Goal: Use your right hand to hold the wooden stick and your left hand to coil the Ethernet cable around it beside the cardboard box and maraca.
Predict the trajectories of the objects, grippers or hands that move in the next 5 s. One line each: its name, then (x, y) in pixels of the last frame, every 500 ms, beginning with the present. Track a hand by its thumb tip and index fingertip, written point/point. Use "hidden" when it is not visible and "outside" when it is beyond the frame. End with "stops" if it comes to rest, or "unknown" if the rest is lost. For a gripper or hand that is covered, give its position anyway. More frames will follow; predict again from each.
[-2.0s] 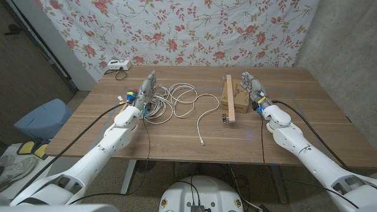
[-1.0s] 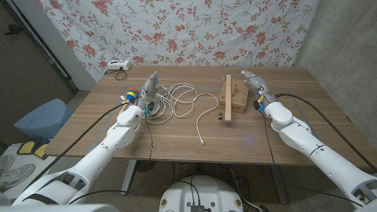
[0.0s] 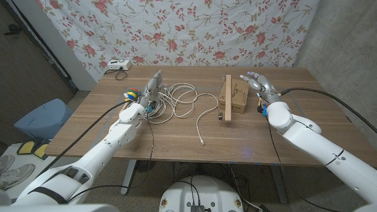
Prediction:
right robot hand: (240, 76)/(248, 72) (239, 82)/(248, 79) (239, 88)/(249, 87) (235, 91)/(246, 93) (232, 96)/(243, 98) (229, 101)/(240, 102) (226, 106)/(237, 106) (225, 108)/(236, 108) (222, 107)/(234, 109) (223, 108)/(232, 110) (227, 107)/(235, 107)

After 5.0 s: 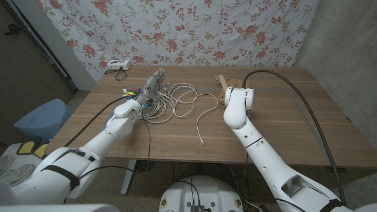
wooden clip hanger (stick): (227, 96) (220, 98) (224, 95) (228, 86) (233, 79) (239, 74) (244, 70) (248, 69) stops
left robot hand: (157, 74)/(162, 68) (157, 72)/(161, 68) (158, 71)/(163, 67) (164, 71)/(171, 68) (177, 73)/(183, 68) (190, 78)/(193, 71) (197, 85)/(198, 79) (200, 91)/(201, 86) (202, 98)/(204, 92) (205, 104)/(206, 97) (209, 110)/(207, 102)
right robot hand: (227, 107)/(235, 107) (231, 104)/(238, 101) (237, 101)/(244, 94) (243, 98)/(250, 90) (248, 94)/(255, 85) (253, 90)/(260, 82) (257, 88)/(265, 80) (260, 88)/(268, 80) (262, 88)/(271, 80) stops

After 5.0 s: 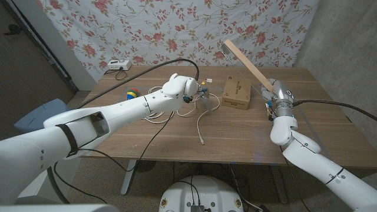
wooden clip hanger (stick): (250, 68) (250, 69) (252, 69) (254, 69) (252, 68) (249, 67) (247, 66) (246, 65) (242, 67) (239, 65) (236, 65)
white Ethernet cable: (170, 104) (170, 104) (170, 104) (170, 104) (170, 103) (171, 102) (169, 99) (167, 97) (166, 95) (166, 93) (167, 92)
left robot hand: (209, 110)/(207, 102) (210, 112)/(207, 106) (209, 112)/(206, 108) (208, 110)/(206, 107) (208, 103)/(207, 100) (210, 92)/(210, 88) (202, 75)/(200, 72) (193, 65)/(190, 61) (190, 56)/(187, 53) (191, 50)/(187, 46) (199, 43)/(195, 39)
right robot hand: (263, 88)/(272, 80) (263, 88)/(272, 81) (265, 88)/(273, 81) (266, 88)/(274, 81) (265, 88)/(273, 80) (262, 86)/(270, 78) (260, 85)/(268, 77) (259, 84)/(267, 76) (257, 84)/(264, 75) (255, 82)/(262, 73) (253, 82)/(259, 73)

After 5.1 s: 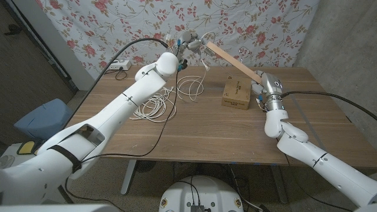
wooden clip hanger (stick): (235, 65) (233, 65) (234, 62) (236, 59) (241, 51) (247, 43) (248, 38) (237, 41) (222, 52) (214, 61) (212, 66)
white Ethernet cable: (167, 91) (169, 91) (171, 91) (173, 92) (176, 91) (178, 90) (179, 90) (178, 90) (174, 91) (170, 92) (169, 90)
left robot hand: (201, 41)/(197, 37) (212, 38)/(209, 34) (215, 42)/(212, 38) (216, 47)/(214, 43) (208, 55)/(208, 53) (199, 62)/(201, 63) (192, 67)/(195, 69) (186, 63)/(190, 65) (184, 55)/(188, 58) (184, 45)/(188, 48) (184, 33)/(187, 37)
right robot hand: (253, 82)/(259, 72) (250, 81)/(254, 72) (249, 78)/(255, 70) (249, 75)/(257, 68) (253, 73)/(263, 66) (257, 70)/(268, 63) (257, 67)/(268, 59) (250, 67)/(259, 58) (240, 72)/(246, 62) (235, 78)/(240, 67) (233, 83)/(235, 72)

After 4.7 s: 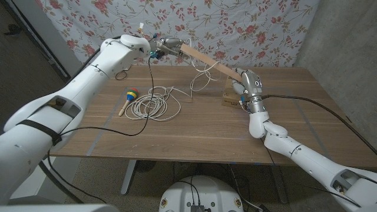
wooden clip hanger (stick): (213, 64) (211, 68) (208, 71) (203, 73) (201, 74) (204, 69) (212, 61) (223, 54) (227, 44) (231, 36) (234, 33)
left robot hand: (183, 41)/(186, 45) (184, 28)/(188, 32) (189, 19)/(193, 24) (199, 11)/(203, 17) (209, 7)/(213, 12) (216, 10)/(219, 16) (218, 21)/(221, 25) (216, 36)/(220, 41) (205, 46)/(209, 51) (194, 55)/(197, 59) (185, 59)/(188, 62)
right robot hand: (234, 81)/(237, 69) (232, 84)/(234, 73) (228, 87)/(229, 75) (223, 88)/(225, 76) (222, 88)/(223, 77) (224, 84)/(227, 74) (229, 78)/(236, 71) (236, 73)/(243, 67) (240, 69)/(248, 61) (243, 65)/(252, 56) (244, 63)/(255, 55)

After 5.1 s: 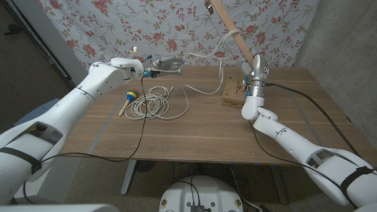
wooden clip hanger (stick): (234, 33) (222, 40) (214, 47) (208, 54) (202, 62) (199, 63) (196, 61) (194, 62) (192, 64) (190, 67) (190, 69)
white Ethernet cable: (176, 89) (173, 90) (171, 90) (169, 89) (167, 88) (167, 86) (168, 85) (169, 86) (169, 88) (168, 91) (168, 92)
left robot hand: (183, 59)/(186, 63) (177, 56)/(180, 60) (176, 47)/(179, 51) (179, 34)/(182, 39) (181, 22)/(184, 26) (191, 9)/(194, 14) (203, 1)/(207, 7) (215, 6)/(217, 12) (220, 19)/(221, 26) (216, 37)/(219, 38) (213, 48)/(219, 46)
right robot hand: (244, 63)/(255, 55) (236, 65)/(245, 54) (231, 69)/(237, 57) (227, 74)/(232, 62) (223, 79)/(227, 67) (219, 81)/(223, 69) (216, 82)/(220, 70) (214, 81)/(221, 71) (213, 81)/(217, 70) stops

